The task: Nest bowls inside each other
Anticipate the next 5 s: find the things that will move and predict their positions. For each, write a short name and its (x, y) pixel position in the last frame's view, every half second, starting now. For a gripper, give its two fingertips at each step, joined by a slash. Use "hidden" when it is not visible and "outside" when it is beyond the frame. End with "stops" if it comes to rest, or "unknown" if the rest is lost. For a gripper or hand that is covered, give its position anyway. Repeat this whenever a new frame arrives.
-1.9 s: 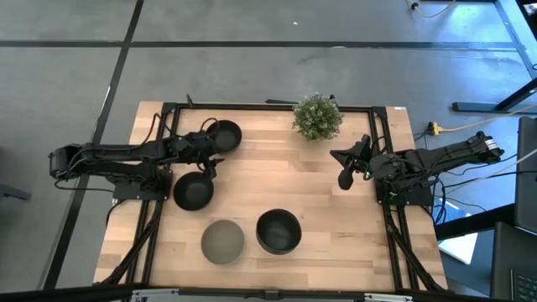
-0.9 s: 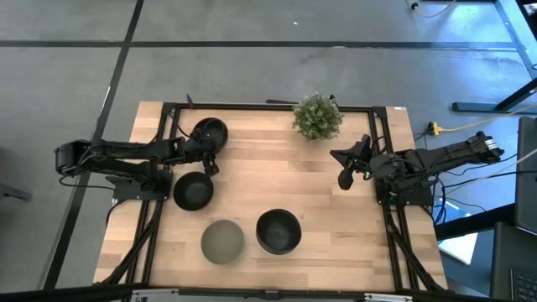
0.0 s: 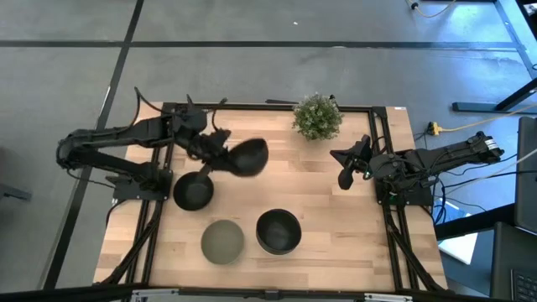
black bowl: (248, 158) (261, 198) (278, 231) (277, 228) (277, 221) (278, 222) (279, 225) stops
robot's left gripper: (239, 171)/(239, 171) (250, 222)/(250, 222) (267, 247)/(267, 248) (275, 243)/(275, 243) (275, 241)/(275, 241) (278, 240)/(277, 244) (281, 244)/(280, 250) (279, 239)/(277, 245) (256, 216)/(254, 222) (226, 193)/(226, 202) (212, 177)/(213, 188)
robot's right gripper: (330, 153)/(330, 152) (330, 155)/(330, 154) (331, 164)/(332, 163) stops

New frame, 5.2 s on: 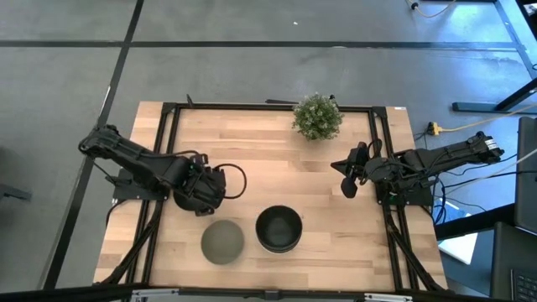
black bowl: (193, 191) (193, 191) (193, 191) (193, 191) (193, 191) (193, 191) (193, 191) (193, 190) (188, 190) (187, 189) (205, 186)
robot's left gripper: (212, 180)/(213, 191) (201, 189)/(203, 199) (201, 205)/(200, 215) (198, 207)/(198, 217) (198, 209)/(199, 218) (201, 207)/(202, 217) (195, 207)/(197, 216) (192, 208)/(193, 212) (192, 208)/(193, 209) (193, 209)/(193, 209) (208, 204)/(208, 204)

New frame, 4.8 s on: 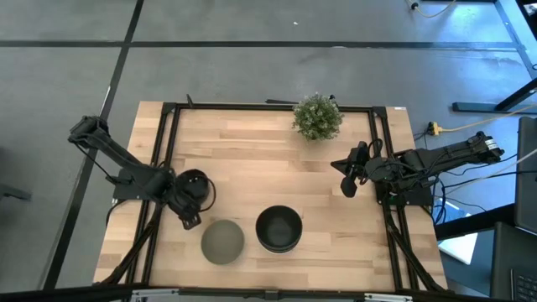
black bowl: (190, 189) (227, 183) (256, 193) (272, 207) (275, 219) stops
robot's left gripper: (198, 206)/(198, 206) (228, 202)/(228, 202) (251, 214)/(251, 214) (266, 229)/(266, 229) (268, 241)/(268, 241) (271, 239)/(271, 240) (269, 243)/(268, 247) (273, 232)/(270, 244) (262, 215)/(257, 229) (231, 228)/(226, 240) (232, 218)/(228, 229)

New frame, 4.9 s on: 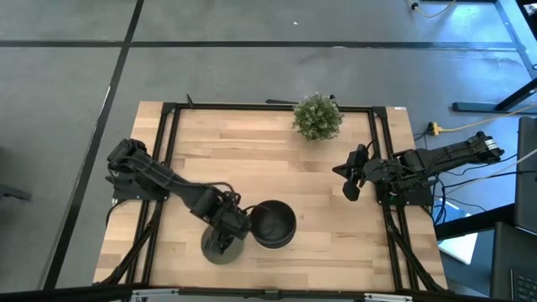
grey-green bowl: (222, 242) (222, 242) (222, 242) (222, 242) (222, 242) (222, 242) (221, 241) (220, 238) (232, 223) (251, 210) (264, 217)
robot's left gripper: (232, 222)/(229, 233) (228, 210)/(226, 221) (224, 212)/(223, 222) (222, 214)/(222, 224) (222, 215)/(222, 225) (221, 214)/(222, 223) (220, 216)/(221, 221) (220, 219)/(220, 219) (226, 201)/(226, 201) (249, 184)/(249, 184) (266, 196)/(266, 196)

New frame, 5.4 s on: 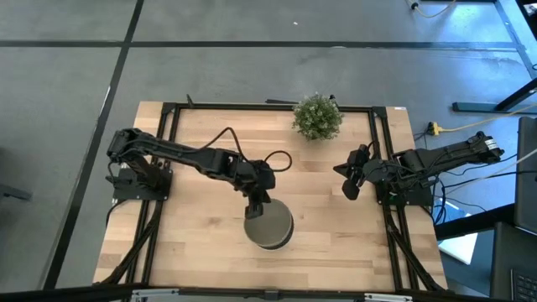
robot's left gripper: (269, 200)/(269, 200) (271, 196)/(271, 199) (272, 197)/(271, 202) (267, 200)/(267, 204) (268, 198)/(267, 203) (267, 198)/(266, 201) (261, 172)/(259, 178) (222, 147)/(222, 153) (202, 148)/(203, 153) (193, 133)/(195, 137) (199, 140)/(202, 144)
robot's right gripper: (334, 170)/(334, 169) (334, 170)/(334, 169) (334, 170)/(334, 169) (334, 168)/(335, 167) (334, 168)/(335, 167) (334, 168)/(335, 167) (335, 167)/(335, 166) (338, 154)/(338, 153) (349, 149)/(349, 148) (342, 145)/(342, 145) (344, 133)/(345, 133)

